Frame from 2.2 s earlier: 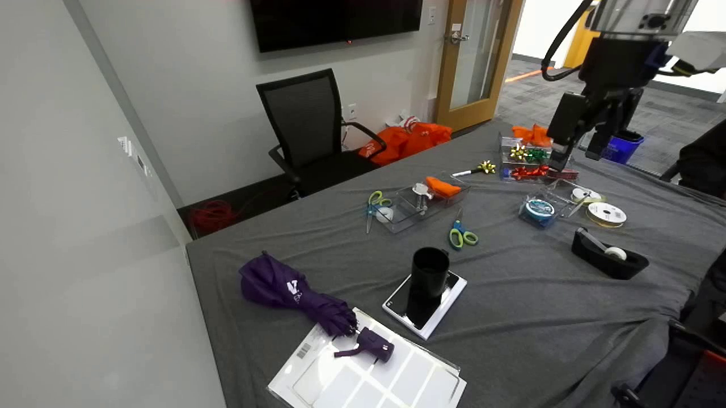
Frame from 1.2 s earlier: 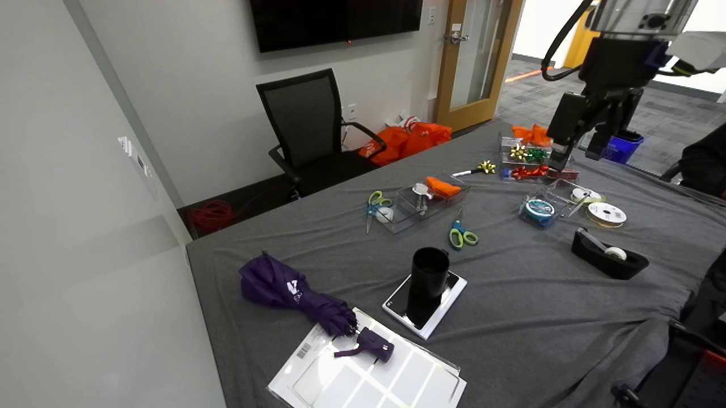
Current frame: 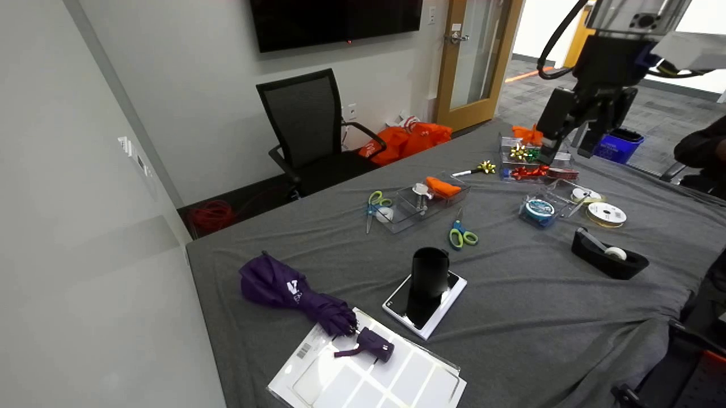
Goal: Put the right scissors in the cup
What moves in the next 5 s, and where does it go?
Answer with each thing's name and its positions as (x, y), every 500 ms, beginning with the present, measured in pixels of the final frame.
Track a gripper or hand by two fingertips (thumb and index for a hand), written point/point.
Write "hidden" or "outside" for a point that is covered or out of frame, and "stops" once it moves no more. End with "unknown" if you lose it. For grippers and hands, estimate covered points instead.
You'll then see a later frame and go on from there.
human hand: outside (718, 148)/(722, 158) (696, 154)/(706, 162) (682, 156)/(695, 165) (711, 88)/(718, 97) (697, 104)/(708, 110) (690, 135)/(702, 140) (701, 151)/(713, 157) (708, 163)/(721, 169) (695, 146)/(706, 152) (682, 128)/(691, 136)
gripper: (581, 152)/(546, 159) (548, 154)/(506, 147) (524, 142)/(484, 128) (510, 129)/(474, 119) (505, 129)/(469, 119) (503, 137)/(468, 130) (494, 166)/(463, 162) (486, 188)/(457, 188) (486, 202)/(459, 204) (477, 215)/(451, 214) (471, 217)/(444, 215)

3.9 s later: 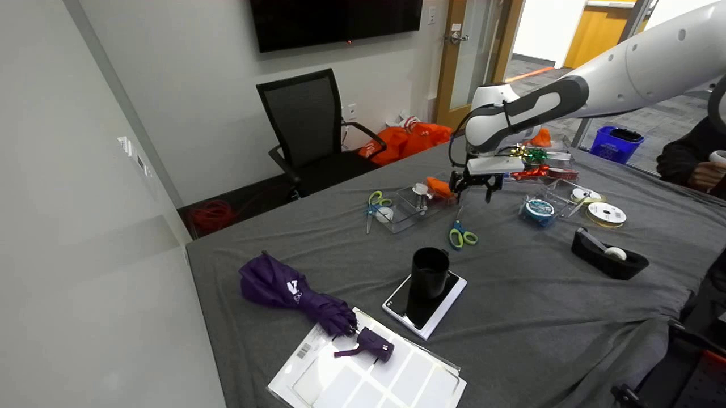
human hand: (710, 165)/(723, 171) (697, 148)/(708, 155) (684, 131)/(693, 138) outside outside outside outside outside outside outside outside
gripper: (486, 201)/(459, 202) (480, 213)/(453, 213) (471, 217)/(444, 215) (471, 217)/(443, 214) (471, 221)/(444, 219) (471, 226)/(444, 223) (470, 227)/(443, 224) (470, 228)/(442, 224) (472, 228)/(443, 224) (472, 227)/(443, 223) (472, 227)/(449, 224)

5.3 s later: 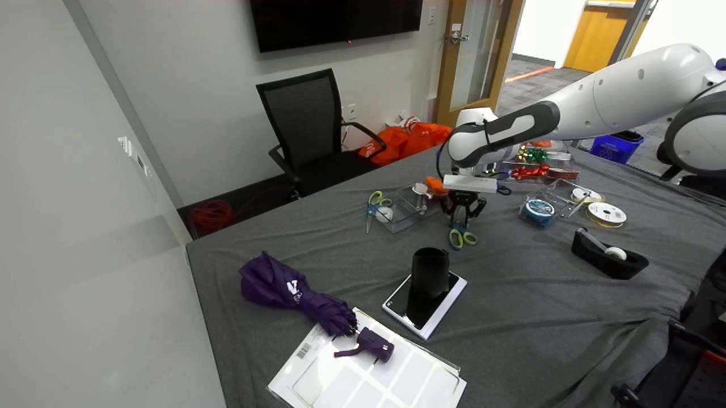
green and blue scissors: (462, 232) (462, 233) (462, 235) (462, 236) (466, 233) (468, 234) (470, 238) (475, 238) (473, 236) (466, 247) (462, 250)
human hand: outside outside outside outside outside (716, 93)/(722, 98) (720, 95)/(725, 100) (718, 87)/(725, 90) (716, 78)/(724, 82) (709, 74)/(719, 76) (698, 68)/(712, 72)
gripper: (465, 227)/(452, 225) (462, 226)/(454, 225) (461, 227)/(453, 226) (459, 228)/(451, 228) (462, 225)/(454, 225) (463, 224)/(455, 224) (463, 228)/(456, 228) (470, 229)/(463, 229) (467, 227)/(460, 225) (459, 238)/(450, 236) (453, 244)/(442, 241)

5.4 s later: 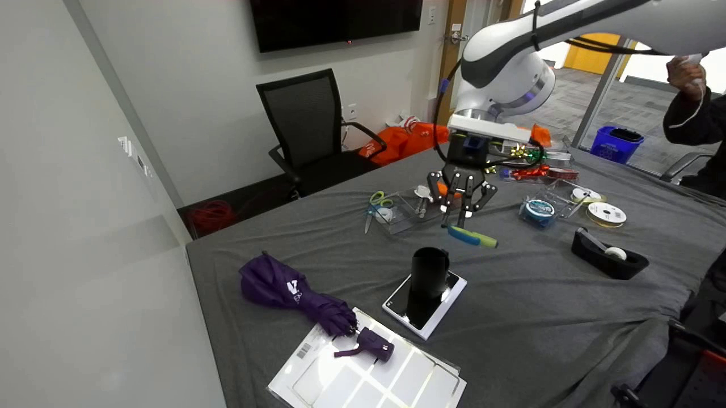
green and blue scissors: (466, 233) (455, 223) (449, 235) (450, 233) (457, 230) (457, 229) (457, 237) (457, 249) (458, 261) (454, 267) (450, 272)
human hand: (679, 61)/(700, 70) (676, 82)/(697, 91) (686, 82)/(706, 91) (702, 79)/(720, 85) (701, 87)/(715, 93) (673, 95)/(685, 101) (660, 101)/(672, 107) (660, 107)/(671, 112) (659, 113)/(670, 117) (660, 119)/(670, 123) (661, 125)/(670, 130)
gripper: (458, 231)/(446, 228) (451, 223)/(439, 220) (443, 238)/(432, 236) (446, 234)/(434, 232) (454, 233)/(442, 232) (451, 232)/(440, 231) (451, 234)/(440, 233) (453, 258)/(441, 257) (455, 266)/(443, 265) (451, 273)/(440, 273) (446, 273)/(434, 272)

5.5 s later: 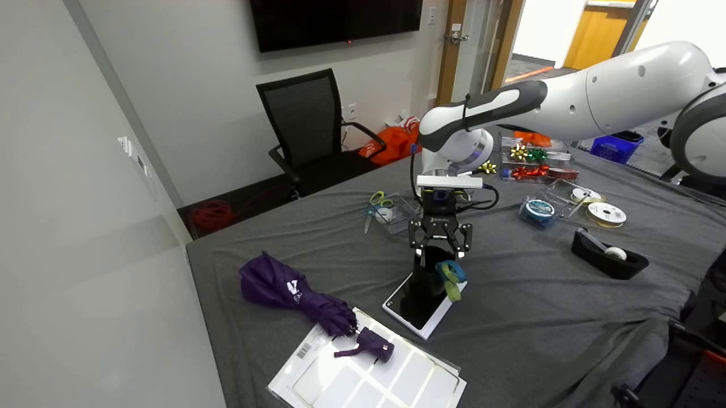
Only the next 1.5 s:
gripper: (455, 271)/(425, 269) (471, 265)/(430, 265) (478, 259)/(438, 263) (478, 264)/(441, 268)

